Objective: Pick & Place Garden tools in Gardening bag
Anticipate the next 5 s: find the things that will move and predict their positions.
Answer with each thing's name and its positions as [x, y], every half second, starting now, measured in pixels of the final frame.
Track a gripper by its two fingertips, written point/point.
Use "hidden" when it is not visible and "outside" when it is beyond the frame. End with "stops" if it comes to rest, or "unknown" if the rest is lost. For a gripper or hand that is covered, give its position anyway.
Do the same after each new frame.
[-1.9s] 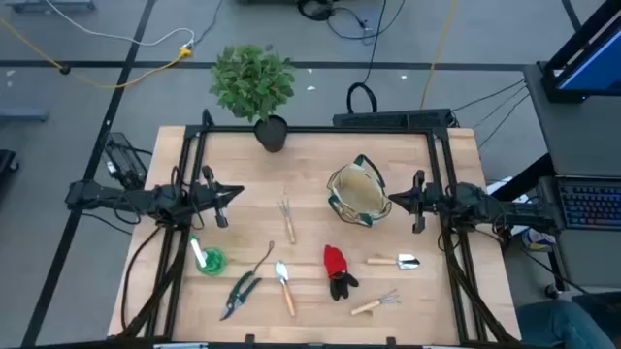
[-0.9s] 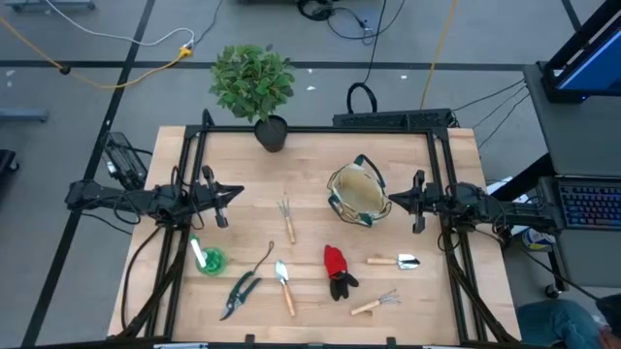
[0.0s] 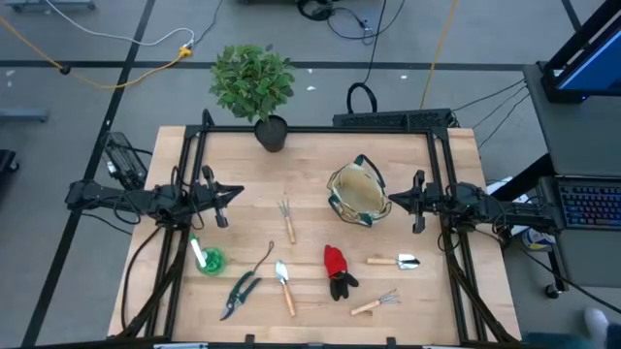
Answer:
robot's left gripper: [244, 188]/[245, 189] [244, 188]/[245, 189] [244, 188]/[245, 189] [244, 188]/[245, 189] [244, 188]/[245, 189] [244, 188]/[245, 189] [244, 188]/[245, 189] [244, 188]/[245, 189] [244, 188]/[245, 190] [234, 187]/[235, 188] [229, 193]/[227, 204]
robot's right gripper: [389, 199]/[389, 199] [389, 199]/[389, 199] [389, 199]/[389, 199] [389, 199]/[389, 199] [389, 199]/[389, 199] [389, 199]/[389, 199] [389, 199]/[389, 199] [390, 197]/[390, 197] [395, 190]/[395, 190] [399, 187]/[399, 187] [397, 192]/[398, 184]

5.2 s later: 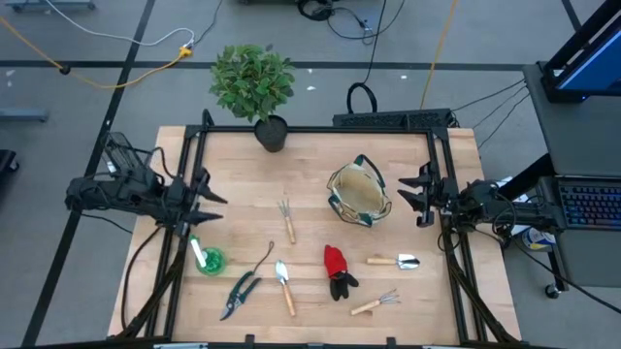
green spray bottle: [208, 258] [208, 258] [208, 258] [208, 258] [208, 258] [208, 258] [208, 258] [208, 258] [208, 258] [237, 251] [266, 244]
robot's left gripper: [229, 204]/[224, 218] [230, 218]/[224, 231] [230, 222]/[224, 235] [234, 223]/[228, 236] [238, 228]/[232, 240] [225, 228]/[217, 241] [208, 244]/[199, 255] [205, 246]/[195, 256] [205, 248]/[194, 259] [206, 251]/[201, 255] [238, 258]/[235, 261]

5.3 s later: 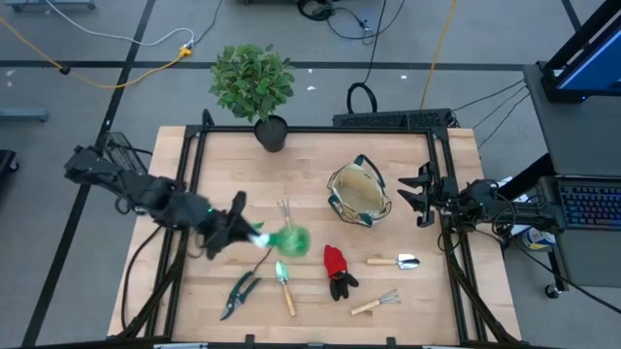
green spray bottle: [283, 239] [323, 205] [354, 175] [355, 181] [349, 183] [347, 180] [348, 178] [356, 176] [361, 175] [364, 173] [365, 171]
robot's left gripper: [262, 234]/[260, 238] [321, 181]/[321, 186] [339, 161]/[340, 165] [340, 163]/[342, 166] [334, 165]/[336, 168] [333, 167]/[335, 169] [341, 163]/[343, 165] [352, 157]/[354, 159] [346, 157]/[349, 159] [352, 159]/[355, 161] [352, 153]/[355, 155]
robot's right gripper: [397, 193]/[397, 183] [397, 192]/[397, 183] [395, 194]/[395, 185] [393, 196]/[393, 187] [392, 196]/[393, 187] [392, 196]/[393, 187] [392, 196]/[393, 187] [392, 197]/[393, 188] [391, 198]/[391, 189] [389, 199]/[390, 190] [386, 201]/[387, 193]

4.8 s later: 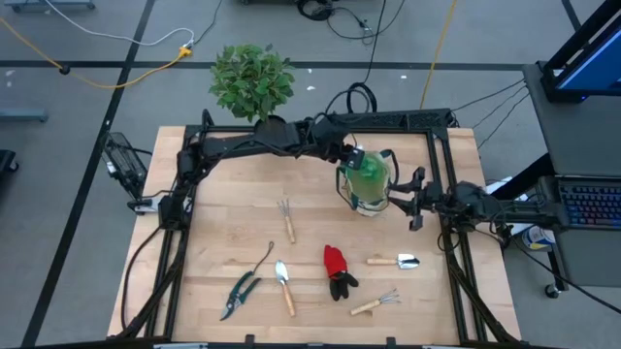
green spray bottle: [367, 171] [363, 172] [360, 173] [360, 173] [360, 174] [355, 176] [350, 179] [345, 181] [344, 182] stops
canvas gardening bag: [368, 183] [366, 183] [365, 183] [365, 182] [364, 183] [358, 185] [352, 187] [347, 189] stops
robot's left gripper: [352, 153]/[355, 154] [346, 155]/[350, 156] [346, 154]/[350, 155] [346, 154]/[350, 156] [353, 156]/[356, 157] [347, 153]/[350, 154] [347, 156]/[351, 158] [343, 153]/[347, 155] [343, 162]/[347, 165] [341, 158]/[344, 162] [343, 166]/[346, 169]
robot's right gripper: [388, 200]/[388, 191] [383, 205]/[384, 197] [379, 206]/[379, 197] [369, 205]/[369, 189] [365, 205]/[364, 198] [349, 204]/[349, 204] [344, 201]/[344, 201] [343, 207]/[343, 207] stops

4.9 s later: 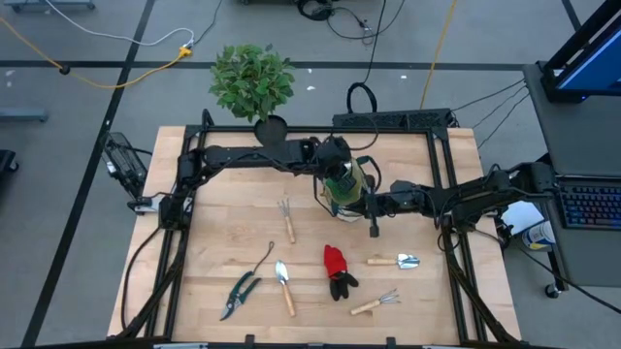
robot's left gripper: [342, 165]/[345, 168] [341, 167]/[344, 170] [333, 164]/[337, 172] [326, 149]/[331, 161] [285, 156]/[290, 169] [258, 171]/[261, 185] [256, 184]/[259, 198] [257, 190]/[261, 203] stops
robot's right gripper: [344, 208]/[344, 208] [343, 208]/[343, 207] [343, 209]/[343, 206] [344, 212]/[343, 204] [347, 209]/[346, 197] [355, 240]/[351, 228] [371, 262]/[367, 251] [383, 271]/[380, 261] [385, 266]/[381, 256] [374, 265]/[370, 255] [354, 283]/[349, 272]

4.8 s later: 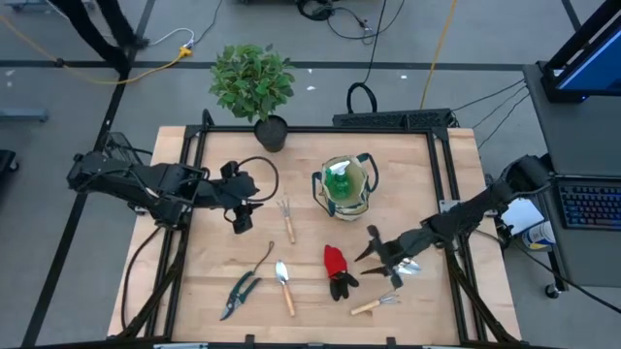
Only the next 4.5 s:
red and black glove: [338, 272] [338, 273] [333, 271] [331, 271] [328, 270] [325, 259] [333, 210] [330, 184] [335, 183] [342, 187]
robot's right gripper: [360, 275]/[355, 264] [353, 286]/[348, 276] [347, 274]/[341, 265] [342, 273]/[336, 265] [332, 268]/[330, 265] [328, 259]/[328, 259] [339, 211]/[339, 211] [339, 179]/[339, 179] [344, 185]/[344, 185] [347, 189]/[350, 185]

